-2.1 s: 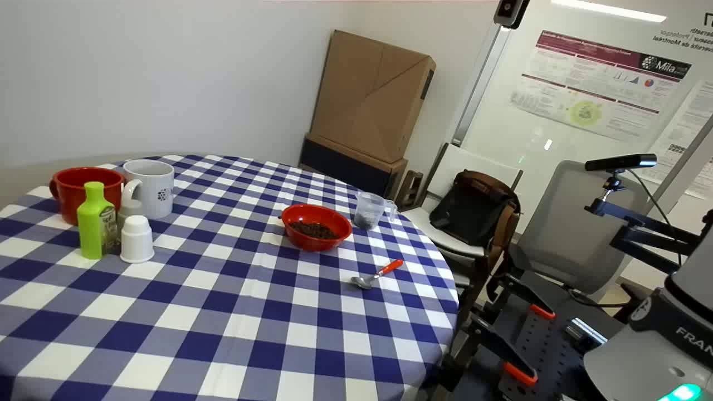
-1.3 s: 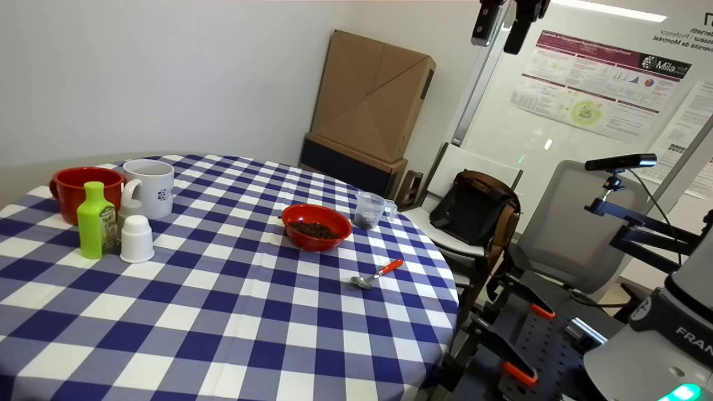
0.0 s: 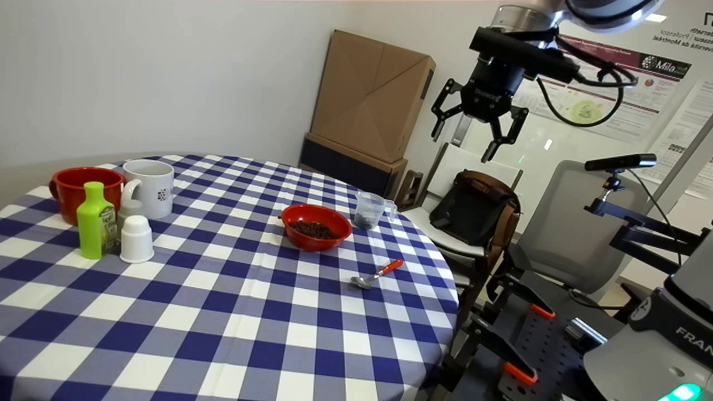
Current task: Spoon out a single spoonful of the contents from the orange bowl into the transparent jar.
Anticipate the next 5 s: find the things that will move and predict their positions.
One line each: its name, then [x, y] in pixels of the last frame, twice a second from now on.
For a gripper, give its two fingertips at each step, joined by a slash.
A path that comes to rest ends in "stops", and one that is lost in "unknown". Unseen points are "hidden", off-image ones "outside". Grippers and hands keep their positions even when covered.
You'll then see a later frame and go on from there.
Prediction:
spoon with orange handle: [377, 274] [377, 274] [377, 274] [377, 274] [377, 274] [377, 274] [377, 273] [375, 272] [367, 268] [357, 263] [359, 263]
gripper: [479, 161]/[435, 142] [443, 189]/[411, 167] [445, 221]/[418, 199] [434, 239]/[404, 219] [416, 252]/[386, 234] [410, 263]/[385, 248] [397, 269]/[385, 263] [389, 269]/[388, 269] [393, 270]/[383, 265] [399, 271]/[378, 259] [395, 262]/[388, 257]

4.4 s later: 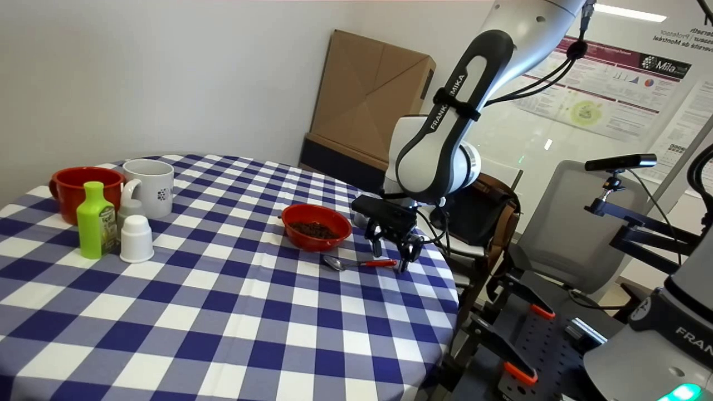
spoon with orange handle: [356, 263] [359, 263] [361, 263] [361, 263] [361, 263] [361, 263] [359, 261] [357, 264] [362, 269] [360, 236] [359, 211]
gripper: [400, 271]/[377, 259] [395, 263]/[387, 258] [397, 264]/[387, 256] [403, 268]/[382, 249] [398, 271]/[381, 248] [380, 271]/[368, 251] [371, 262]/[367, 256] [371, 263]/[367, 259] [379, 276]/[373, 273] [371, 238]/[365, 235] [376, 202]/[371, 198]

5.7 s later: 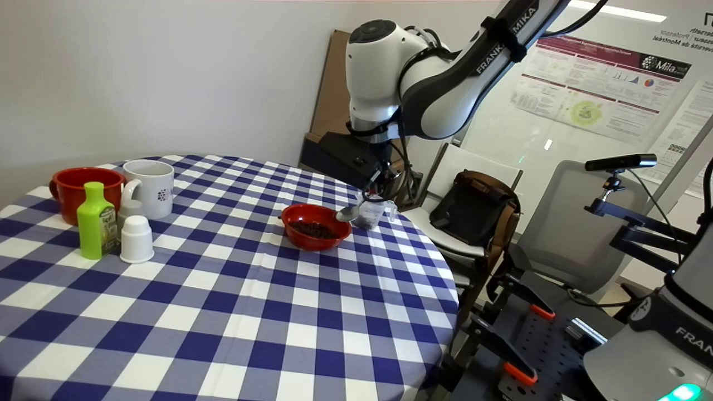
spoon with orange handle: [359, 206] [347, 205] [338, 204] [334, 209] [332, 214] [335, 220] [334, 223] [331, 223] [331, 227] [345, 224] [350, 219]
gripper: [377, 191]/[372, 187] [363, 195]/[358, 192] [352, 194]/[348, 190] [346, 200]/[342, 197] [341, 207]/[337, 204] [347, 217]/[343, 214] [348, 220]/[344, 216] [342, 221]/[339, 217] [341, 225]/[338, 221] [358, 224]/[355, 220] [371, 220]/[369, 216]

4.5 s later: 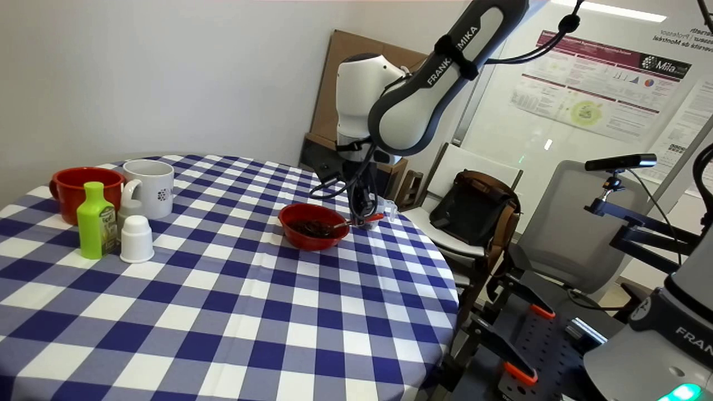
spoon with orange handle: [346, 224] [351, 219] [355, 213] [358, 209] [362, 204] [372, 195] [387, 190] [403, 188] [410, 185] [406, 186] [403, 187]
gripper: [359, 224]/[357, 220] [371, 220]/[369, 216] [368, 215]/[366, 212] [372, 209]/[370, 206] [376, 206]/[374, 203] [385, 197]/[383, 194] [400, 192]/[398, 189] [418, 191]/[416, 189] [425, 188]/[423, 186] [419, 186]/[417, 184] [414, 192]/[412, 190]

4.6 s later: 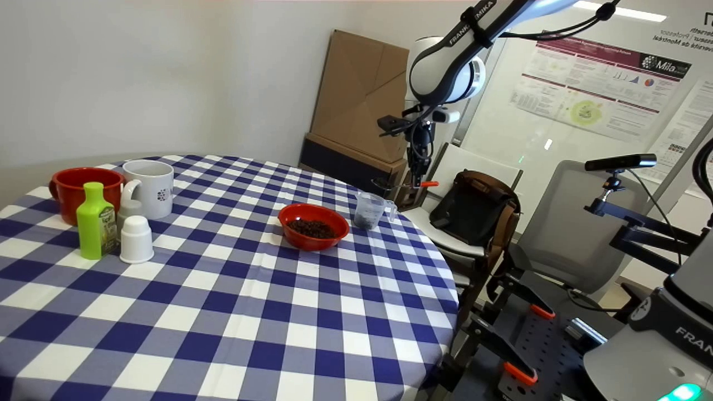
spoon with orange handle: [404, 186] [403, 188] [401, 189] [400, 190] [398, 190] [398, 187] [399, 183] [399, 178] [400, 174] [400, 168] [400, 164]
gripper: [418, 187]/[416, 185] [413, 192]/[411, 190] [413, 189]/[410, 186] [414, 188]/[411, 186] [412, 185]/[409, 183] [411, 183]/[408, 180] [411, 176]/[407, 174] [412, 171]/[408, 168] [413, 166]/[409, 164] [411, 159]/[407, 157] [409, 155]/[405, 153]

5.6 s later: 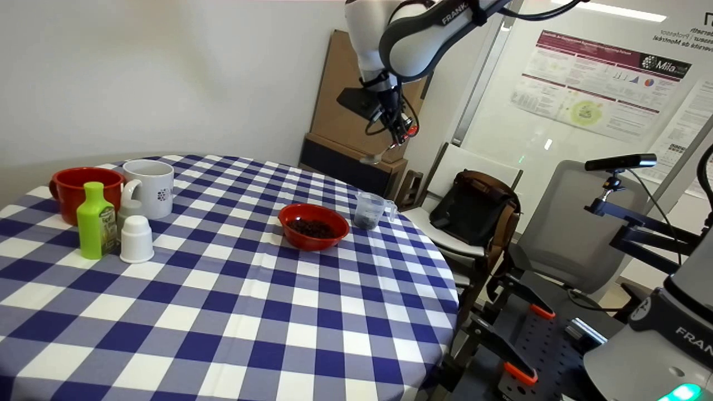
spoon with orange handle: [389, 148] [394, 172] [397, 213] [400, 246] [381, 265] [369, 274] stops
gripper: [401, 142]/[398, 140] [407, 166]/[402, 164] [407, 212]/[401, 209] [410, 243]/[404, 240] [396, 261]/[390, 258] [383, 270]/[377, 267] [387, 274]/[369, 263] [407, 253]/[370, 236] [451, 190]/[408, 184] [483, 105]/[445, 97] [481, 92]/[453, 74]

